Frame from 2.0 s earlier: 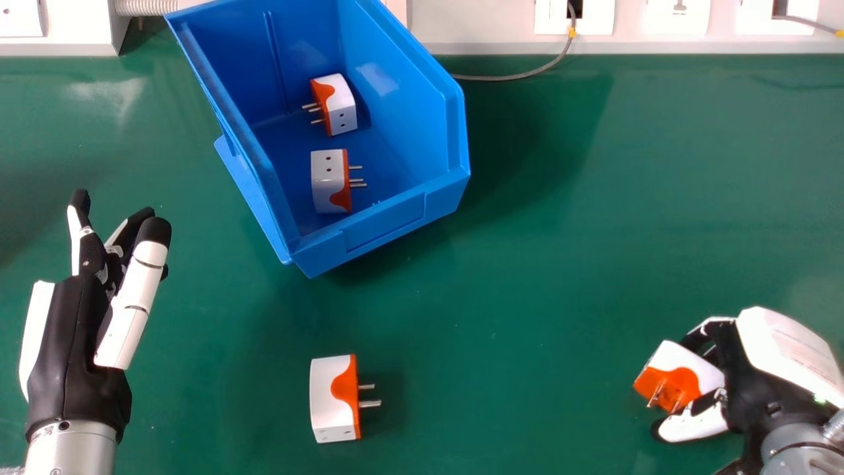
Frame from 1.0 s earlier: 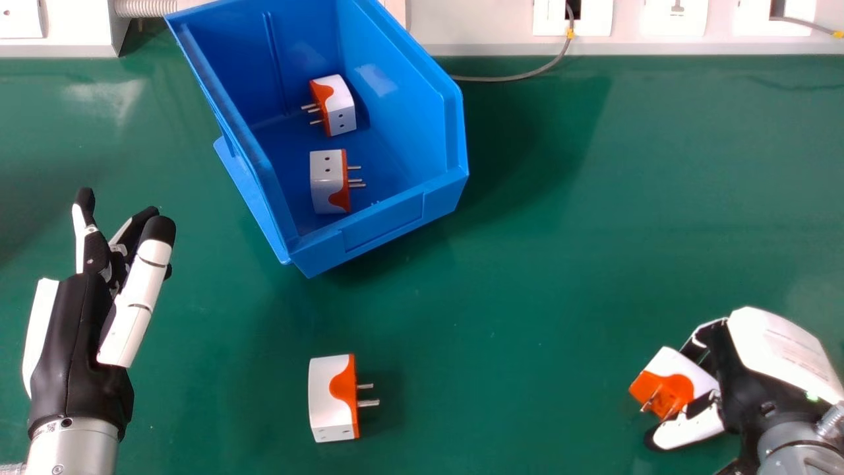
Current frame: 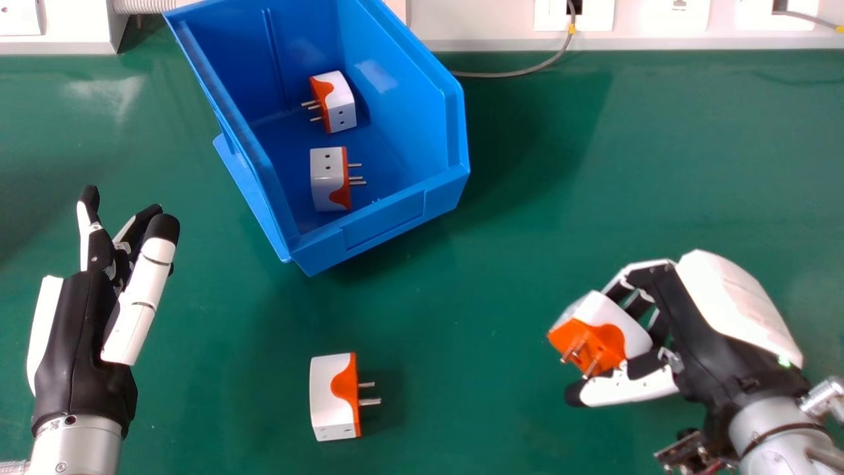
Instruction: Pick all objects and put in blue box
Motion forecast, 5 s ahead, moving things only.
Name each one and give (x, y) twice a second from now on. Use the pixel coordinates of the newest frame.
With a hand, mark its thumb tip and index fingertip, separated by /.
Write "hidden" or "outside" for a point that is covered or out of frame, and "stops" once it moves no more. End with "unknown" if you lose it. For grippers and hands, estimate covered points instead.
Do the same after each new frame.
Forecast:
white and orange plug adapter: (597, 335) (513, 260) (436, 192) (388, 152) (340, 112) (302, 84) (300, 105) (298, 127) (291, 129) (289, 117) (289, 120)
left robot hand: (166, 222)/(91, 191) (174, 220)/(98, 189) (180, 219)/(105, 187) (184, 221)/(108, 188) (188, 223)/(112, 188) (192, 224)/(116, 188) (197, 223)/(120, 187) (203, 221)/(124, 186) (208, 220)/(128, 184) stops
right robot hand: (572, 395)/(596, 303) (492, 319)/(513, 226) (420, 251)/(437, 157) (378, 210)/(391, 115) (336, 170)/(346, 73) (299, 135)/(309, 37) (284, 124)/(304, 23) (270, 112)/(300, 8) (260, 102)/(299, 0) (251, 74)/(306, 0) (291, 132)/(341, 31)

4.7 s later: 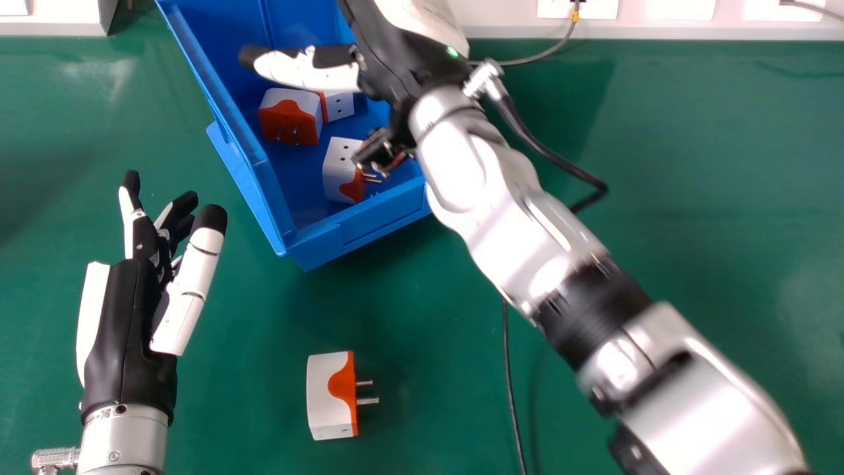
white and orange plug adapter: (335, 396) (334, 397) (334, 397) (334, 398) (334, 396) (338, 397) (346, 402) (347, 400) (347, 388) (352, 388) (357, 381)
left robot hand: (214, 212)/(132, 177) (209, 217)/(129, 183) (205, 228)/(127, 195) (201, 241)/(125, 210) (199, 245)/(123, 214) (200, 245)/(124, 213) (200, 244)/(125, 212) (199, 241)/(124, 210) (200, 239)/(125, 207) (198, 232)/(120, 202) (196, 222)/(117, 190)
right robot hand: (245, 57)/(310, 0) (322, 183)/(361, 52) (371, 310)/(391, 143) (364, 415)/(370, 267) (338, 462)/(332, 330) (324, 465)/(315, 339) (320, 454)/(311, 324) (319, 449)/(310, 318) (319, 437)/(311, 313) (327, 438)/(311, 325) (364, 434)/(328, 343)

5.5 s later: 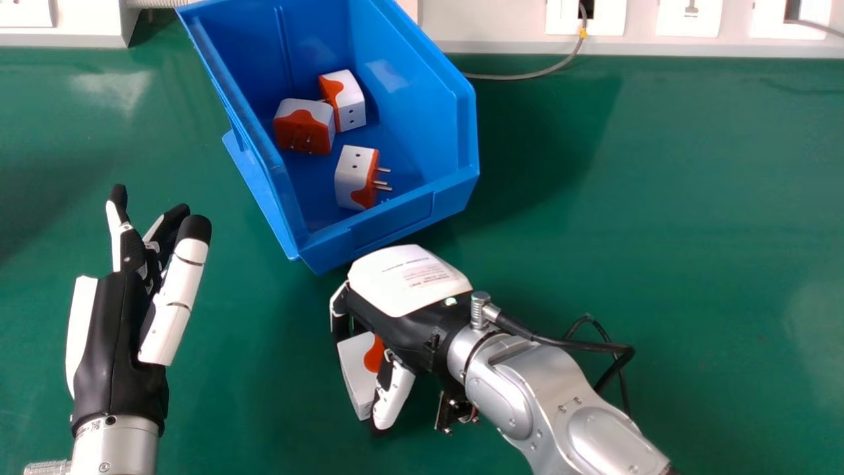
white and orange plug adapter: (305, 127) (297, 124) (293, 124) (290, 124) (291, 121) (289, 116) stops
white and orange plug adapter: (365, 373) (382, 380) (407, 351) (437, 253) (361, 129) (305, 74) (311, 87) (316, 97) (323, 117) (314, 163) (313, 172)
white and orange plug adapter: (359, 178) (352, 177) (347, 177) (346, 175) (347, 174) (346, 170) (346, 170) (346, 170) (344, 170) (363, 161) (370, 156)
left robot hand: (196, 222)/(119, 190) (198, 218)/(120, 183) (199, 216)/(121, 182) (202, 214)/(124, 179) (202, 216)/(125, 185) (200, 228)/(123, 197) (200, 232)/(123, 200) (204, 232)/(127, 198) (208, 229)/(129, 196) (210, 225)/(130, 193) (215, 224)/(135, 192)
right robot hand: (377, 426)/(342, 336) (392, 437)/(360, 338) (409, 413)/(381, 309) (433, 317)/(410, 206) (356, 189)/(338, 77) (305, 132)/(281, 24) (320, 140)/(288, 40) (326, 150)/(293, 51) (331, 165)/(302, 72) (301, 156)/(289, 42) (294, 144)/(289, 14)

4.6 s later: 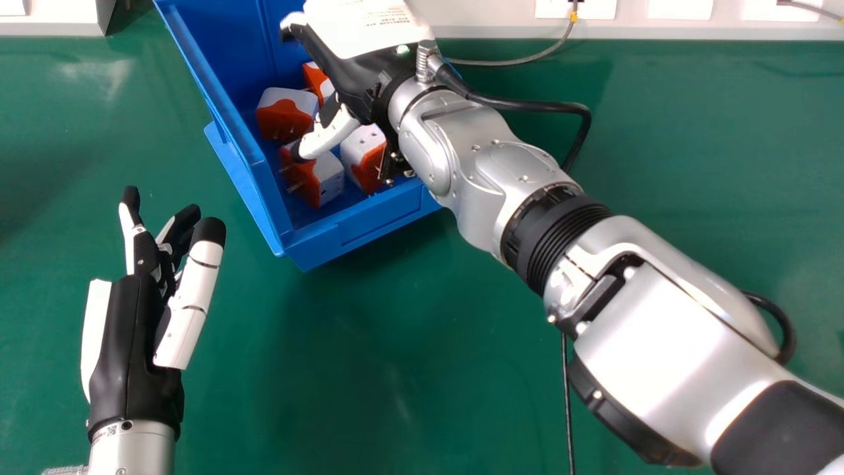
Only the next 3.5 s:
left robot hand: (211, 224)/(131, 193) (216, 223)/(136, 192) (218, 221)/(139, 191) (218, 223)/(144, 195) (204, 223)/(132, 194) (194, 224)/(120, 195) (181, 263)/(104, 228) (178, 282)/(105, 243)
right robot hand: (293, 153)/(285, 33) (295, 142)/(291, 9) (290, 124)/(303, 0) (350, 179)/(369, 0) (513, 220)/(609, 78) (624, 189)/(632, 166) (640, 226)/(620, 214) (665, 215)/(644, 191)

